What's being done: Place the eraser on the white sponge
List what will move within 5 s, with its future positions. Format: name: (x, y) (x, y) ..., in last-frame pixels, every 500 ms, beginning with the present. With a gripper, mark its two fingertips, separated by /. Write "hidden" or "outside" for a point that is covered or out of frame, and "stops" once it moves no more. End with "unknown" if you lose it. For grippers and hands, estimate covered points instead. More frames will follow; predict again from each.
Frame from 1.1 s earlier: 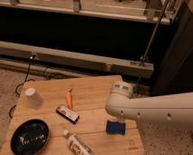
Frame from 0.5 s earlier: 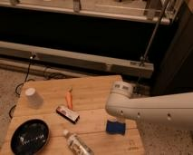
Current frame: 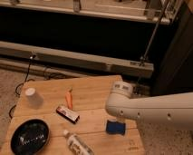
black eraser with white label: (68, 114) (68, 114) (68, 114) (68, 114) (68, 114) (68, 114) (68, 114) (69, 113) (71, 112) (93, 113) (110, 115)
robot's right gripper: (120, 118)/(123, 97) (120, 118)/(123, 97) (119, 117)/(122, 96) (97, 110)/(100, 90) (74, 117)/(75, 96) (67, 121)/(71, 102) (68, 121)/(74, 103) (65, 120)/(69, 110) (71, 110)/(72, 109) (94, 110)/(95, 109) (113, 112)/(113, 111)

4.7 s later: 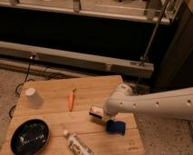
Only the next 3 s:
black eraser with white label: (102, 114) (116, 116) (123, 121) (120, 125) (117, 127) stops
robot's right gripper: (103, 111)/(103, 110) (118, 112)/(118, 111) (125, 117)/(125, 116) (121, 122)/(121, 120) (117, 127)/(116, 118) (118, 133)/(116, 112) (116, 131)/(114, 109)

